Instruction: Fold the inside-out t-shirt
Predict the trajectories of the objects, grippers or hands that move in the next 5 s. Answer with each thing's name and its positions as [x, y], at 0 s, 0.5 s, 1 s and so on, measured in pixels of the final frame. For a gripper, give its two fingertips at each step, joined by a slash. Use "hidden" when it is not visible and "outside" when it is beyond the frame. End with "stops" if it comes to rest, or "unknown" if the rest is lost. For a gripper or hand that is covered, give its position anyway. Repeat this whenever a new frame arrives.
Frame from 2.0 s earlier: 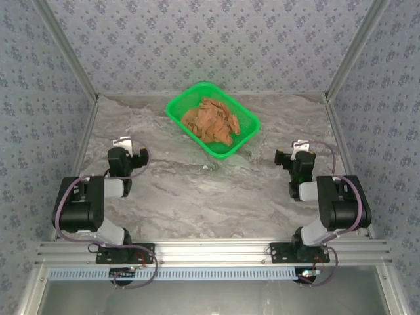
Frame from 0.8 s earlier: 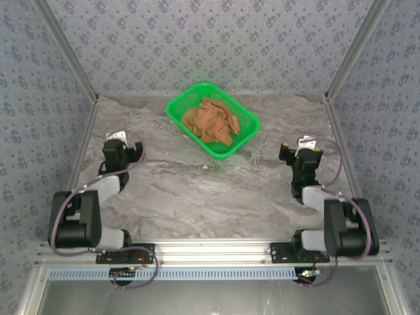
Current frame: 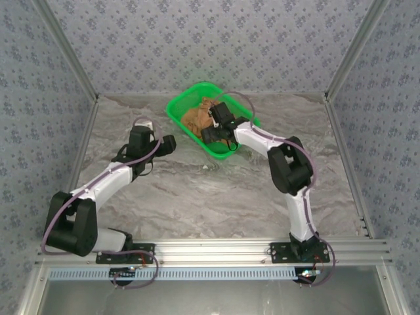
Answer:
green plastic basket: [213, 120] [219, 117] [291, 116] [296, 114] [301, 113] stops
orange-brown t-shirt: [211, 121] [215, 117] [290, 118] [249, 129] [208, 140] [198, 143] [199, 143] [204, 129] [220, 121] [200, 131] [198, 141]
robot's left gripper: [152, 144]/[171, 140] [151, 146]/[170, 142] [153, 152]/[173, 148] [154, 152]/[174, 149] [127, 153]/[148, 144] [158, 155]/[176, 151] [182, 137]/[190, 136] [174, 110]/[174, 110] [139, 64]/[139, 64] [133, 74]/[133, 74] [133, 137]/[133, 137]
robot's right gripper: [208, 135]/[228, 129] [230, 124]/[233, 124] [296, 121]/[299, 122] [260, 72]/[264, 72] [206, 118]/[215, 114] [215, 148]/[230, 143] [214, 162]/[230, 158] [229, 125]/[230, 125] [257, 71]/[257, 71] [245, 70]/[245, 70] [216, 137]/[228, 134]

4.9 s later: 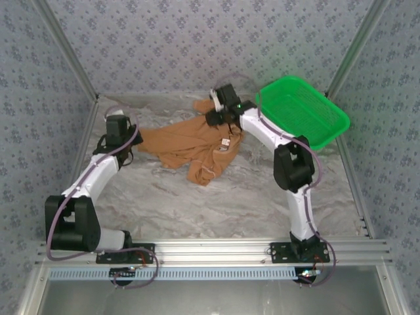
orange-brown t-shirt: [198, 141] [198, 141] [198, 141] [207, 146] [209, 148] [209, 148] [209, 148] [221, 128] [232, 108] [225, 114] [212, 131]
robot's left gripper: [131, 131]/[131, 131] [135, 144]/[135, 144] [141, 147]/[141, 147] [155, 171]/[165, 169] [195, 124]/[208, 125] [229, 118]/[239, 121] [232, 128]/[239, 130] [237, 118]/[237, 118] [206, 39]/[206, 39] [180, 54]/[180, 54] [150, 39]/[150, 39]
robot's right gripper: [210, 118]/[221, 115] [210, 149]/[224, 147] [224, 153]/[225, 153] [261, 149]/[261, 149] [261, 147]/[262, 147] [257, 149]/[258, 149] [256, 152]/[256, 152] [257, 150]/[257, 150] [271, 84]/[272, 84] [283, 77]/[284, 77] [271, 56]/[272, 56]

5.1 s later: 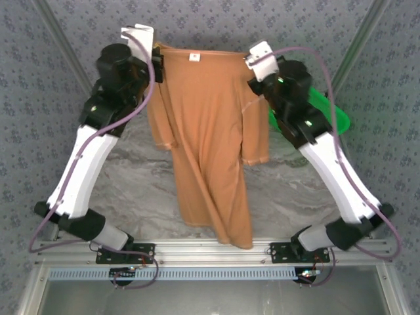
orange-brown t-shirt: [209, 134] [209, 144] [209, 146] [209, 146] [209, 146] [210, 147] stops
robot's left gripper: [152, 45]/[152, 45] [156, 90]/[170, 90] [170, 108]/[182, 107] [169, 113]/[179, 112] [168, 116]/[168, 116] [152, 116]/[152, 116] [141, 118]/[152, 113] [174, 163]/[185, 162] [171, 193]/[180, 193] [172, 192]/[172, 192] [164, 194]/[174, 194]
robot's right gripper: [260, 57]/[261, 57] [240, 96]/[249, 91] [222, 139]/[234, 136] [218, 166]/[228, 165] [237, 178]/[244, 178] [247, 178]/[255, 178] [248, 170]/[259, 170] [252, 176]/[256, 176] [250, 185]/[260, 185] [261, 189]/[262, 189] [269, 183]/[271, 183]

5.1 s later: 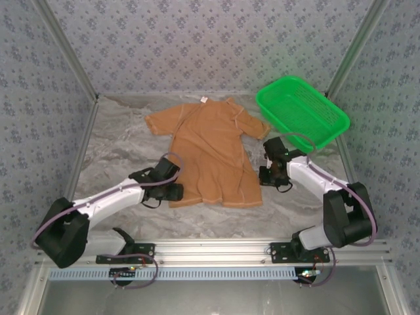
robot's left gripper: [166, 192]/[178, 193] [203, 195]/[212, 210] [217, 193]/[220, 200] [219, 188]/[219, 188] [216, 176]/[216, 176] [215, 174]/[215, 174] [214, 175]/[215, 176] [214, 176]/[220, 181] [219, 179]/[219, 179] [215, 167]/[215, 167] [212, 161]/[212, 161]
robot's right gripper: [264, 182]/[268, 183] [257, 180]/[264, 181] [259, 178]/[266, 180] [258, 178]/[265, 179] [235, 181]/[243, 178] [225, 181]/[236, 175] [226, 179]/[226, 178] [227, 177]/[228, 177] [232, 171]/[238, 169] [217, 188]/[222, 184] [215, 177]/[217, 176]

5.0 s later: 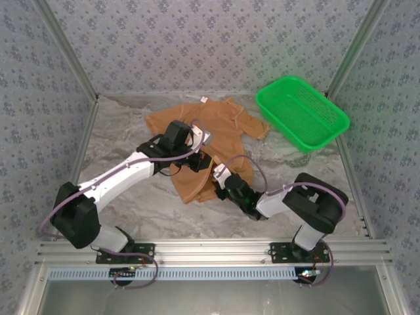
orange-brown t-shirt: [209, 147] [213, 147] [218, 154] [219, 154] [219, 155] [220, 155] [220, 153] [219, 151] [220, 151] [221, 152] [217, 154]
robot's left gripper: [211, 162]/[211, 162] [225, 152]/[225, 152] [230, 152]/[230, 152] [229, 149]/[229, 149] [228, 148]/[228, 148] [229, 148]/[229, 148] [220, 148]/[220, 148] [223, 152]/[223, 152] [225, 143]/[225, 143] [233, 151]/[233, 151] [249, 150]/[249, 150]
robot's right gripper: [215, 178]/[217, 176] [247, 148]/[250, 147] [233, 178]/[236, 175] [231, 179]/[236, 176] [226, 176]/[230, 173] [217, 168]/[221, 166] [221, 167]/[227, 163] [216, 161]/[221, 159] [208, 169]/[213, 165] [209, 150]/[216, 147] [205, 147]/[214, 144]

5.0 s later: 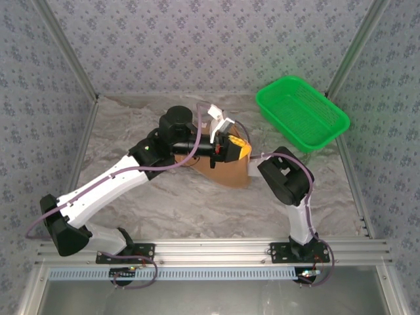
orange-brown t-shirt: [217, 154] [213, 152] [208, 151] [204, 149] [206, 149] [214, 152] [221, 149] [221, 141] [217, 141] [223, 139] [226, 140]
robot's left gripper: [249, 150]/[249, 150] [250, 148]/[250, 148] [242, 140]/[242, 140] [229, 129]/[229, 129] [190, 112]/[190, 112] [165, 120]/[165, 120] [183, 138]/[183, 138] [180, 159]/[183, 158] [200, 145]/[211, 151] [245, 167]/[246, 170] [194, 143]/[206, 151]
robot's right gripper: [205, 147]/[214, 144] [209, 150]/[221, 148] [207, 148]/[223, 145] [210, 148]/[221, 146] [218, 151]/[219, 151] [222, 144]/[223, 144] [206, 129]/[207, 129] [211, 101]/[212, 101] [206, 101]/[206, 101] [215, 96]/[215, 96] [224, 95]/[224, 95]

